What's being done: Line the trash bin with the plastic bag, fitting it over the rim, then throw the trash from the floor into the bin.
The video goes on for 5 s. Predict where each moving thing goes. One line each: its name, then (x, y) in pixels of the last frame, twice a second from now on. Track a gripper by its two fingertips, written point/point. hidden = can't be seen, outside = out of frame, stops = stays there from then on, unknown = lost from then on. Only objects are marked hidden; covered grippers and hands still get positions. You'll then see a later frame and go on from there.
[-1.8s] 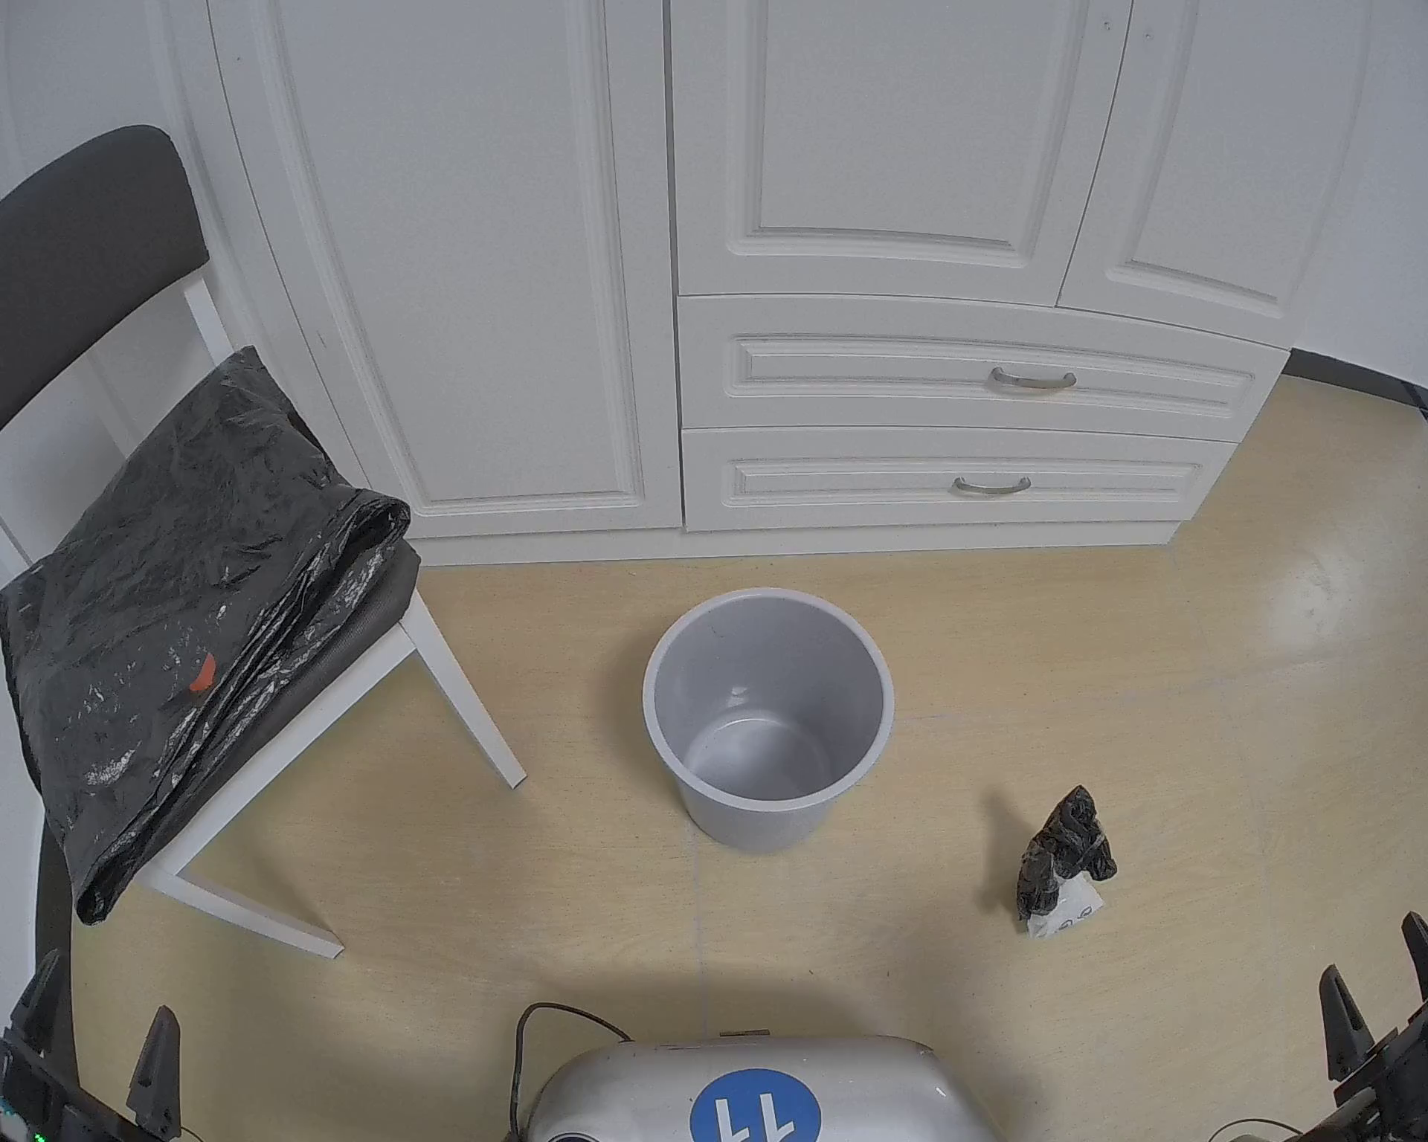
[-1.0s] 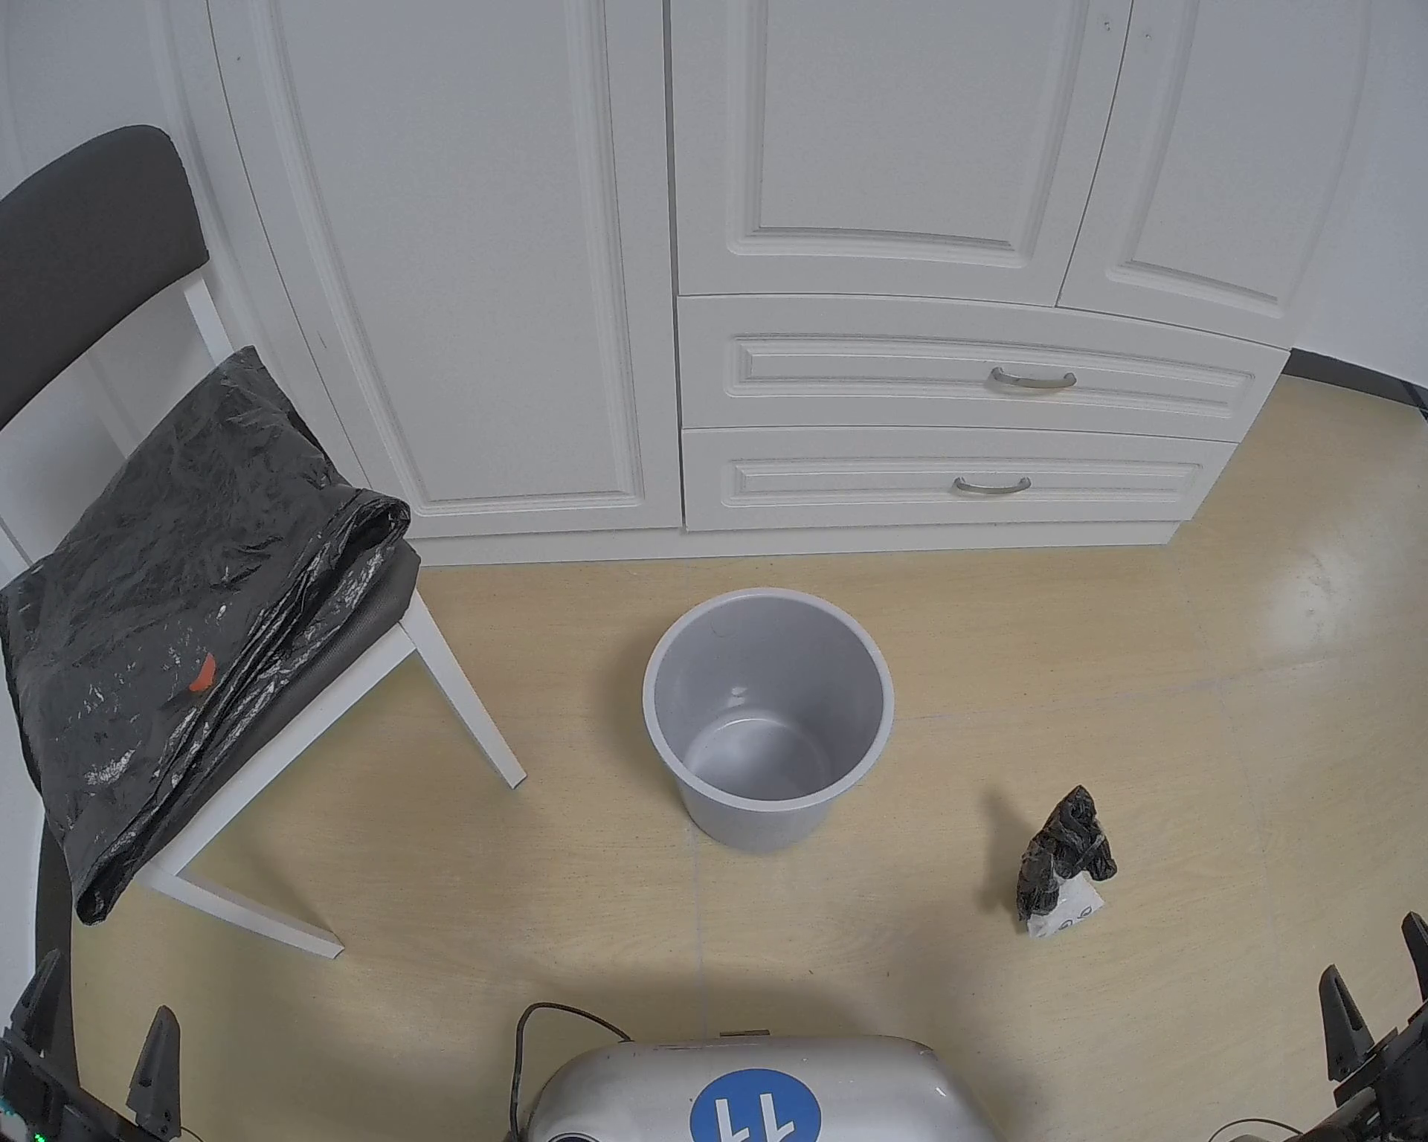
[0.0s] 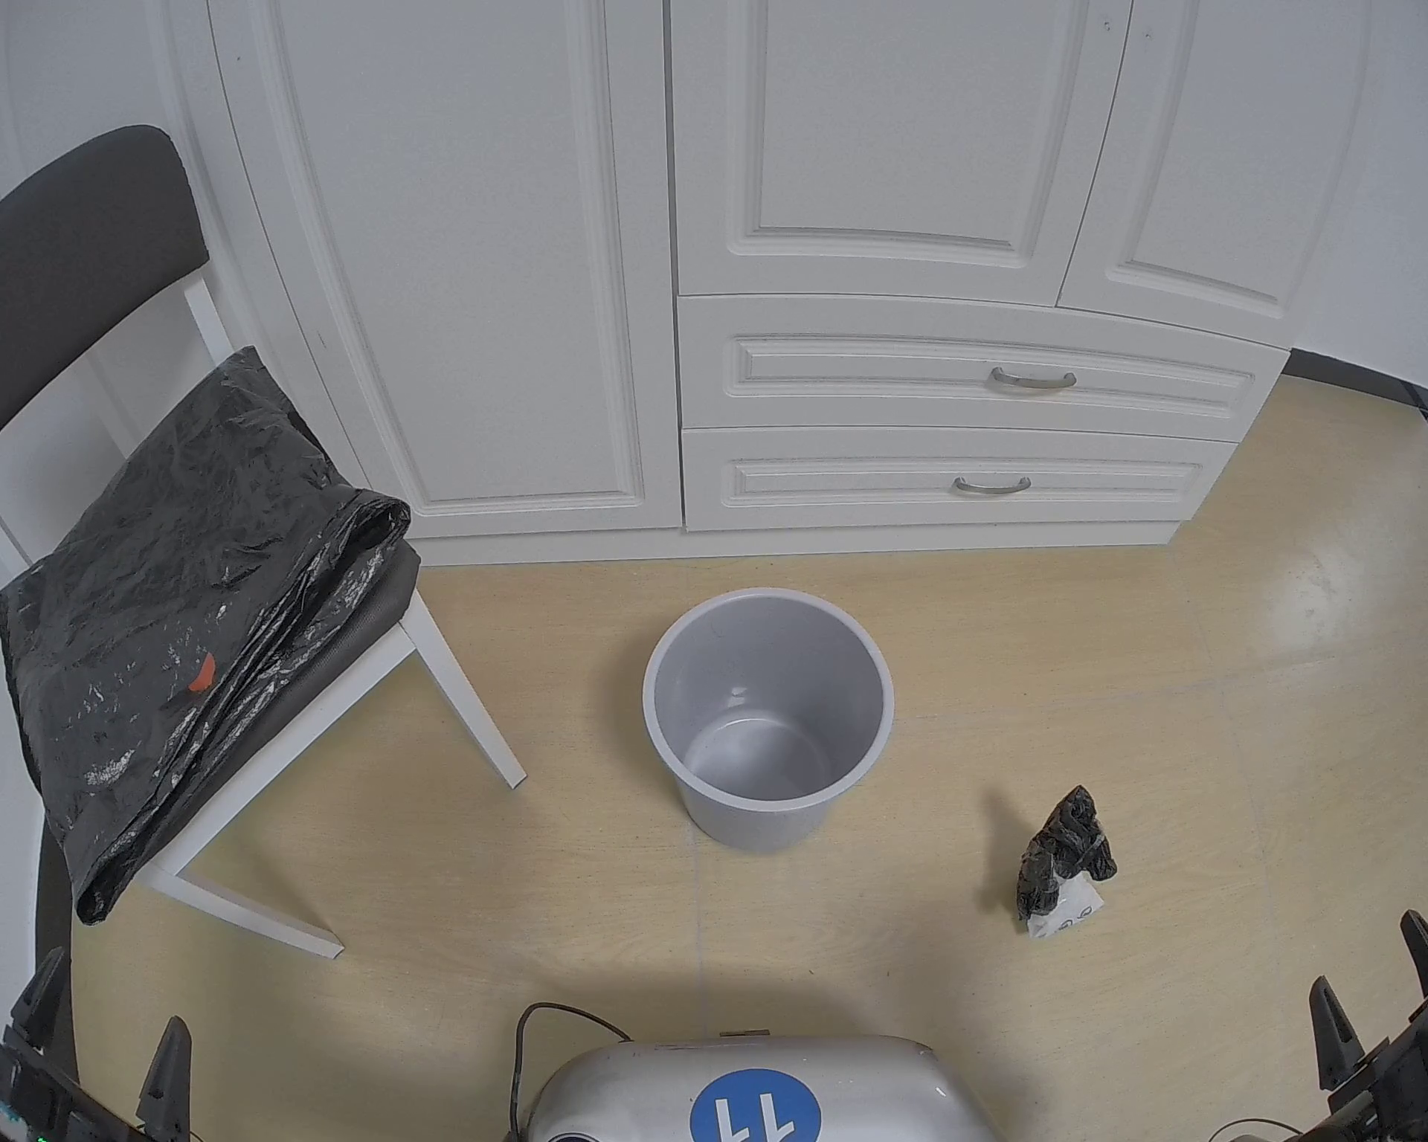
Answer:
robot's left gripper: (66, 954)/(177, 1019) (62, 958)/(161, 1005) (49, 940)/(149, 995) outside/(56, 948) outside/(61, 885) outside/(36, 884) outside/(48, 943) outside/(92, 1012) (2, 835)/(109, 904) (12, 794)/(103, 857) outside/(89, 865)
robot's right gripper: (1321, 981)/(1404, 918) (1358, 946)/(1423, 902) (1391, 931)/outside (1367, 958)/outside (1368, 891)/outside (1350, 843)/outside (1306, 741)/(1387, 672) (1187, 691)/(1277, 668) (1139, 686)/(1222, 689) (1135, 685)/(1217, 689) (1127, 691)/(1210, 695)

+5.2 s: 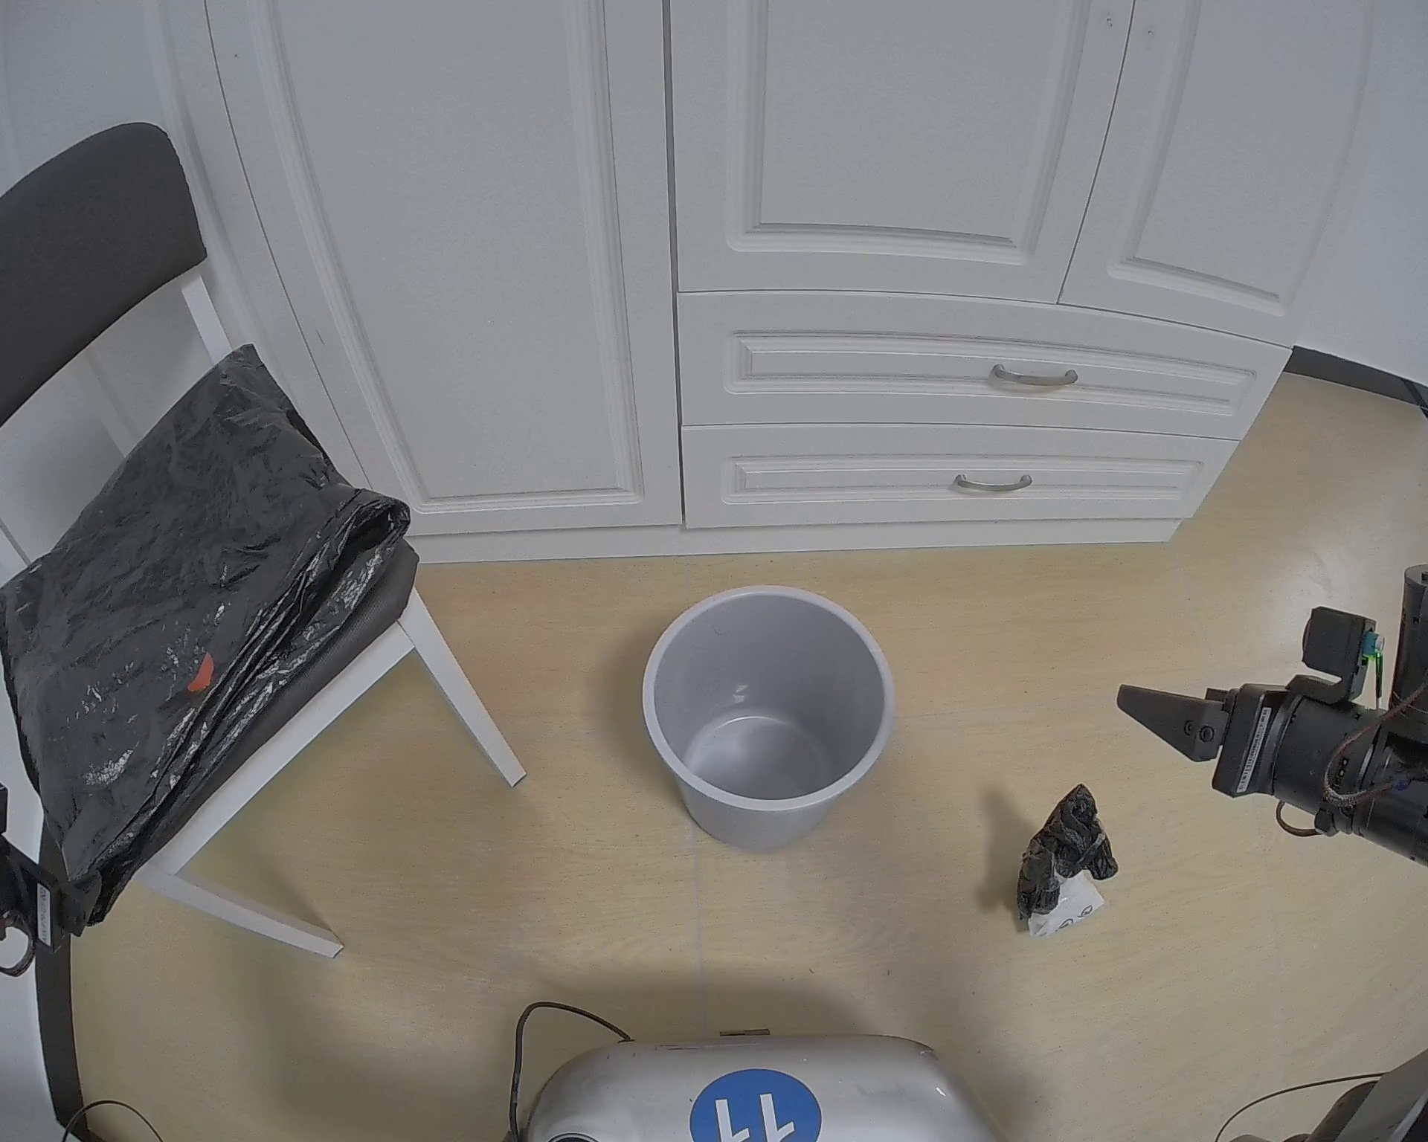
robot's left gripper: (2, 811)/(92, 876) outside/(89, 902) outside/(81, 885) outside/(80, 873) outside/(69, 845) outside/(31, 799) outside/(12, 809) outside/(3, 798) outside/(29, 856) outside/(29, 855) outside/(17, 841)

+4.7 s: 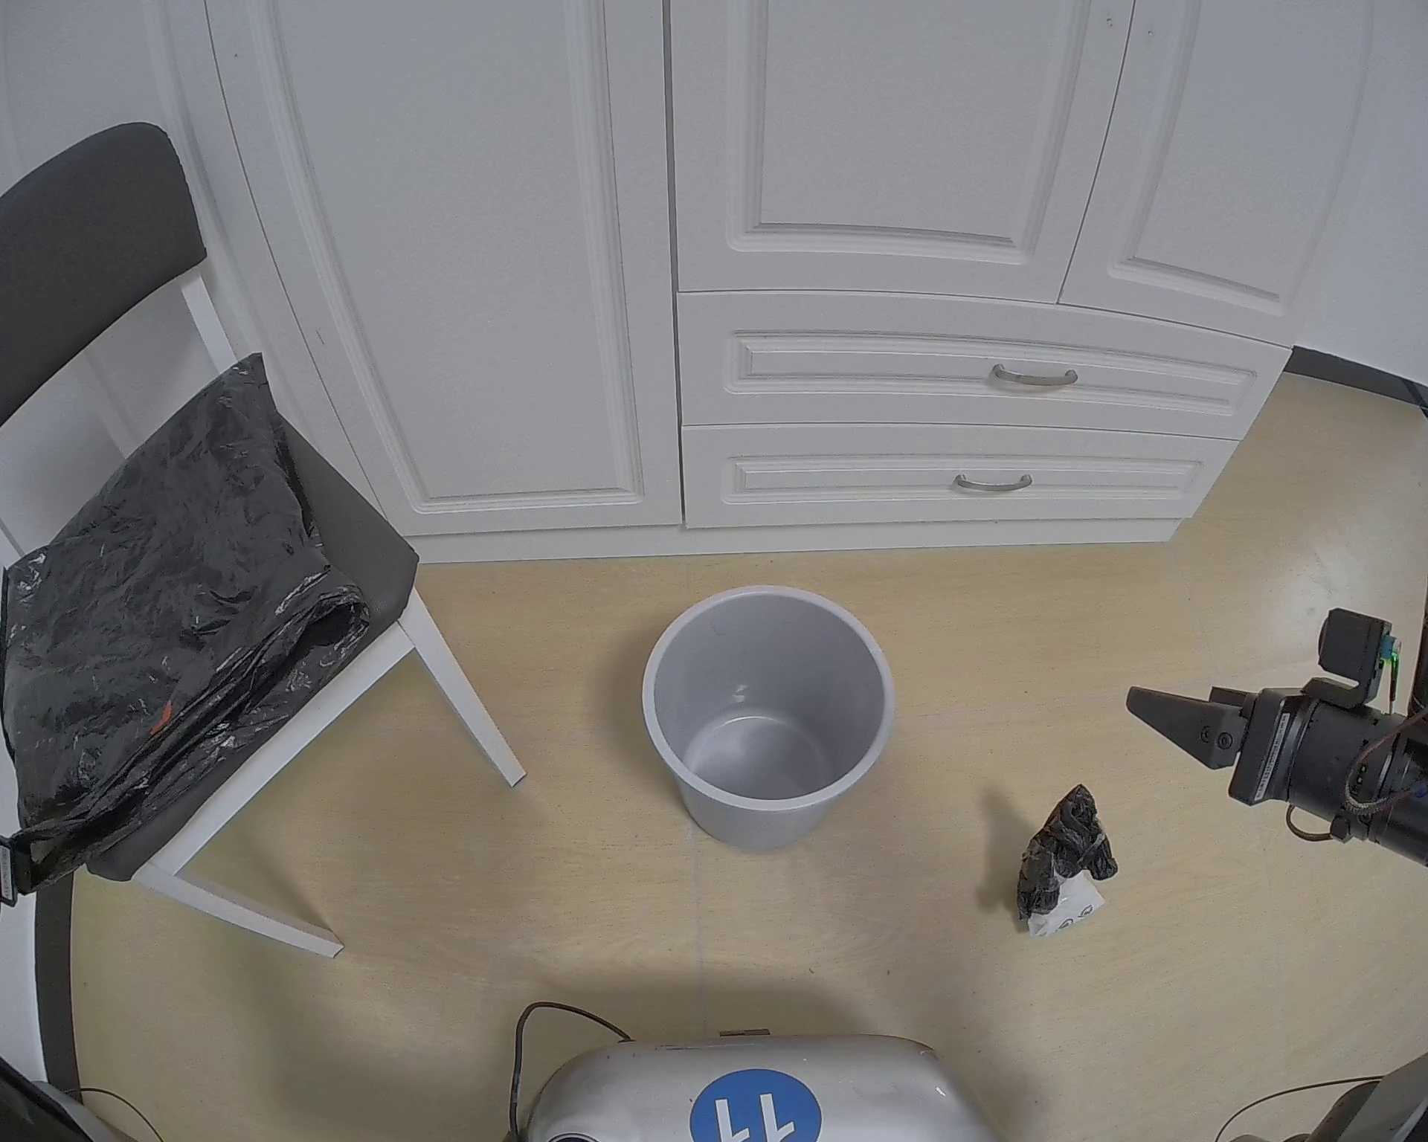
black plastic trash bag: (167, 622) (167, 625) (167, 628) (201, 595) (305, 538) (403, 591) (411, 654) (418, 718) (428, 778) (440, 812) (440, 826)
robot's left gripper: outside/(23, 851) outside/(8, 835) outside (23, 721)/(27, 721) (164, 580)/(168, 580) (114, 546)/(117, 548) (114, 573)/(116, 577) (83, 572)/(83, 577) (21, 615)/(19, 624) outside outside
robot's right gripper: (1135, 697)/(1213, 695) (1140, 692)/(1217, 692) (1142, 690)/(1219, 689) (1122, 702)/(1201, 693) (1000, 709)/(1095, 671) (885, 713)/(1000, 672) (850, 730)/(969, 686) (773, 828)/(898, 771) (762, 820)/(888, 769) (778, 808)/(903, 756) (801, 829)/(925, 755)

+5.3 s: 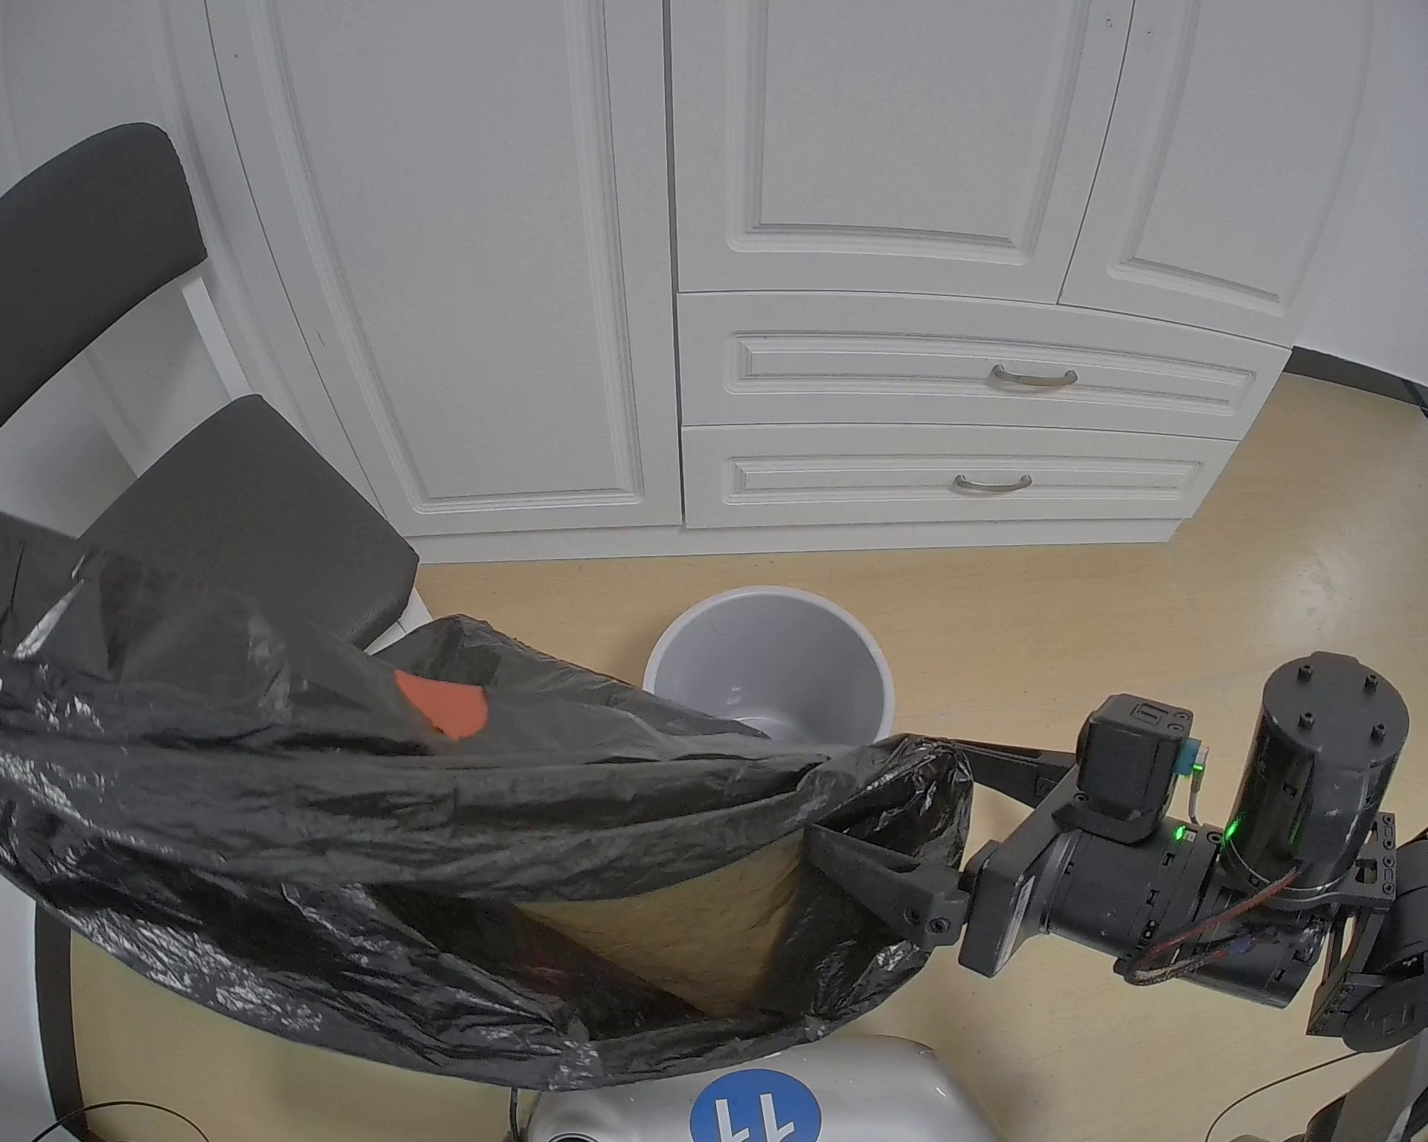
black plastic trash bag: (437, 830) (452, 868) (476, 886) (490, 876) (505, 867) (571, 831) (714, 756) (793, 753) (866, 778) (892, 636) (859, 667)
robot's left gripper: outside outside outside outside outside (82, 773)/(77, 786) (304, 741)/(306, 745) (431, 631)/(438, 628) (621, 633)/(629, 632) (742, 518)/(748, 515) (721, 591)/(727, 588)
robot's right gripper: (815, 837)/(938, 753) (822, 872)/(944, 779) (844, 890)/(966, 790) (833, 912)/(954, 815) (876, 830)/(899, 813) (953, 751)/(959, 748) (1057, 669)/(1063, 666) (1097, 716)/(1102, 711) (1056, 734)/(1061, 728) (1005, 580)/(1010, 577) (937, 575)/(944, 573)

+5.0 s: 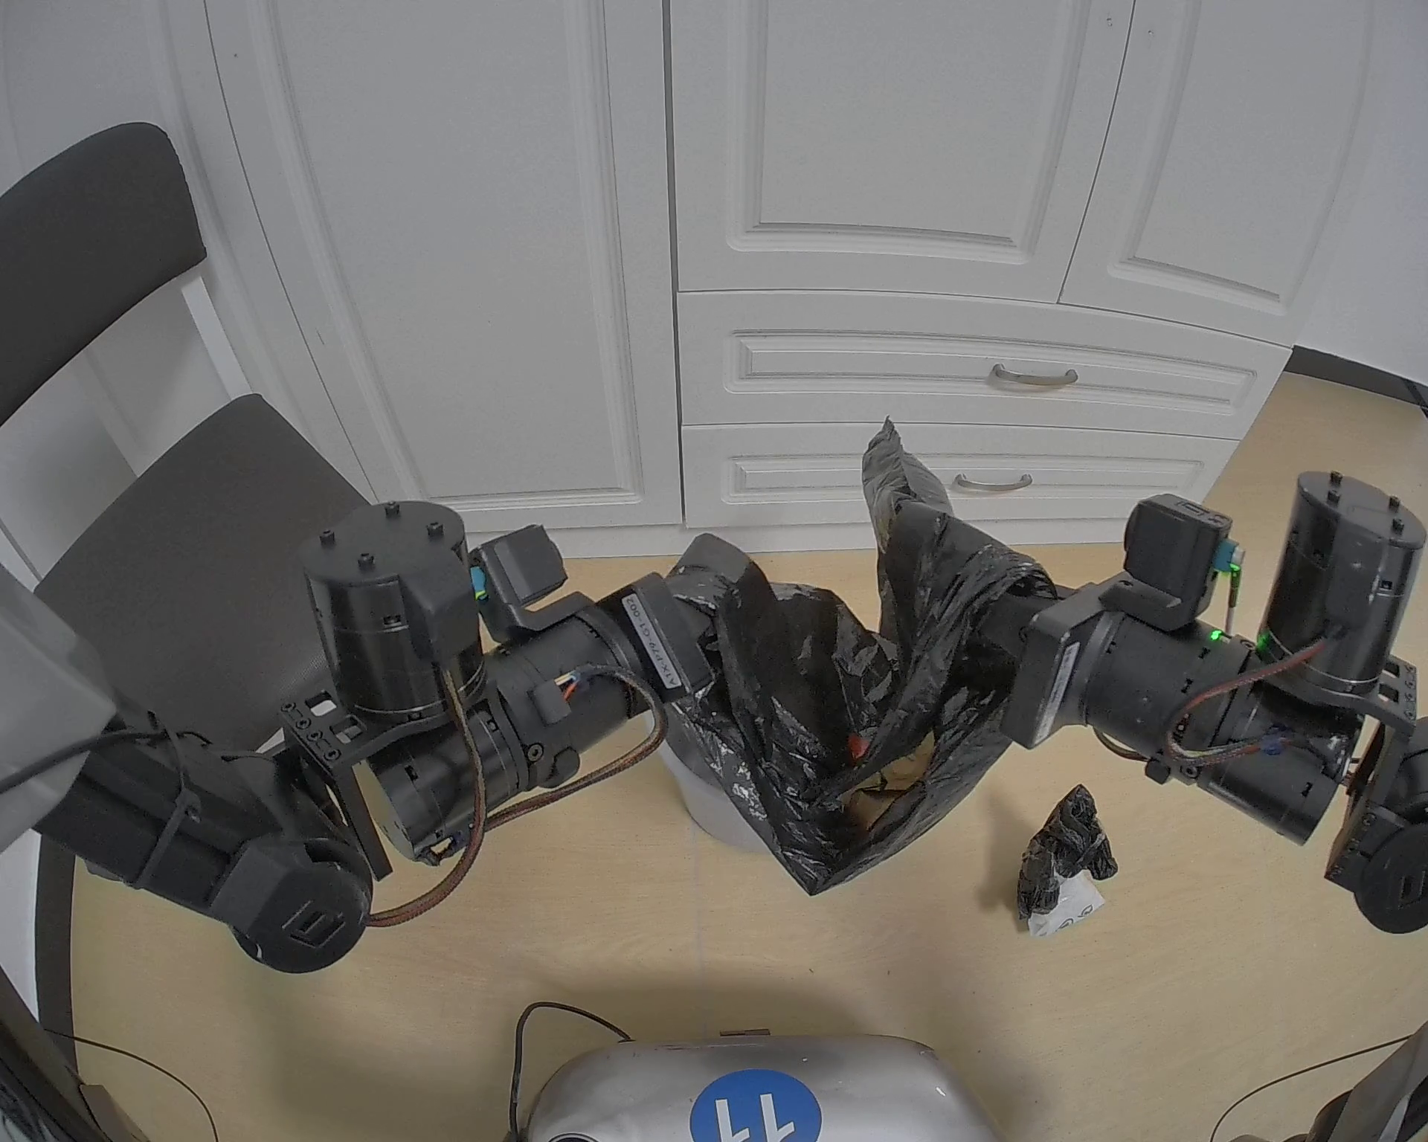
black plastic trash bag: (859, 667) (819, 687) (763, 737) (736, 762) (740, 749) (725, 744) (716, 736) (713, 725) (710, 714) (697, 705) (689, 705)
robot's left gripper: (721, 591)/(727, 588) (696, 622)/(700, 619) (655, 742)/(660, 741) (634, 835)/(644, 835) (597, 858)/(682, 862) (598, 872)/(683, 884) (620, 855)/(706, 868) (641, 843)/(728, 853) (643, 843)/(733, 849) (655, 847)/(747, 856) (654, 833)/(742, 837)
robot's right gripper: (937, 575)/(944, 573) (889, 608)/(895, 606) (764, 702)/(771, 700) (692, 720)/(698, 717) (684, 715)/(690, 713) (676, 707)/(682, 705) (657, 715)/(663, 713) (640, 716)/(646, 715) (639, 714)/(645, 713) (618, 719)/(624, 719) (612, 728)/(618, 727)

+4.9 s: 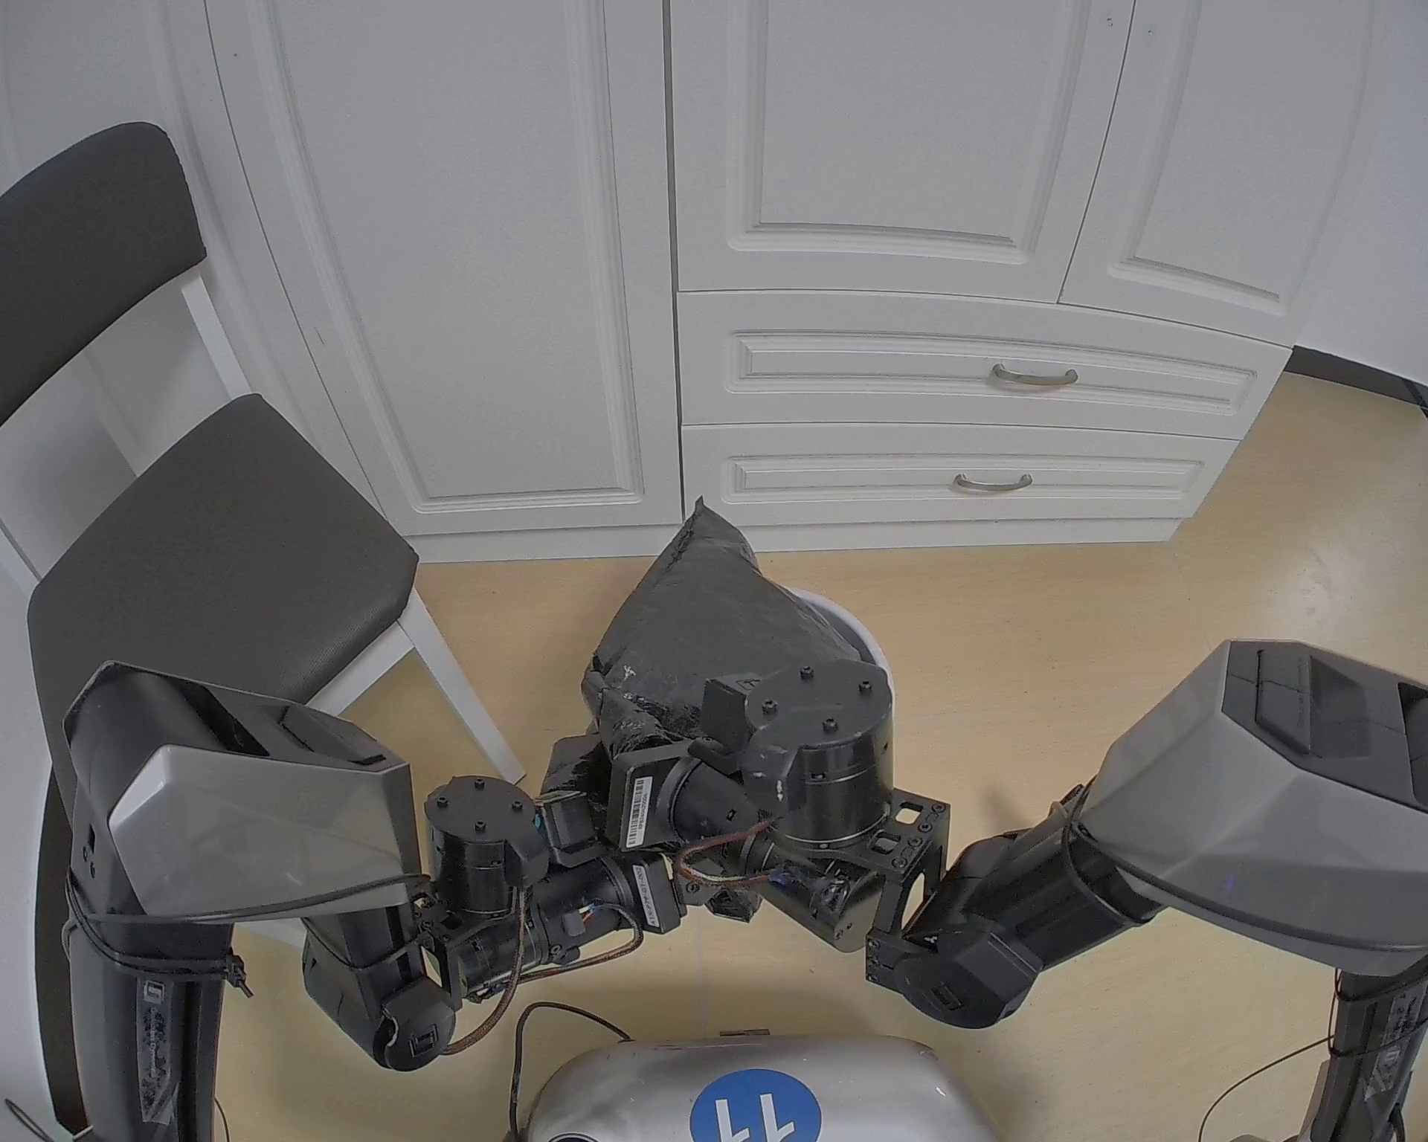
black plastic trash bag: (689, 705) (685, 707) (689, 711) (693, 715) (693, 719) (693, 721) (700, 715) (707, 709) (717, 705) (727, 700) (736, 696)
robot's left gripper: (655, 838)/(747, 844) (692, 836)/(697, 836) (692, 838)/(697, 838) (693, 839)/(698, 839) (710, 857)/(715, 858) (715, 877)/(720, 878) (661, 868)/(758, 879) (570, 831)/(657, 838) (560, 781)/(629, 742) (562, 765)/(626, 714) (566, 777)/(633, 726)
robot's right gripper: (611, 729)/(618, 728) (619, 722)/(626, 721) (602, 702)/(729, 683) (600, 703)/(728, 683) (597, 729)/(722, 707) (668, 703)/(675, 702) (682, 684)/(689, 684) (731, 624)/(738, 624) (754, 606)/(760, 606) (764, 573)/(770, 573) (776, 539)/(782, 539)

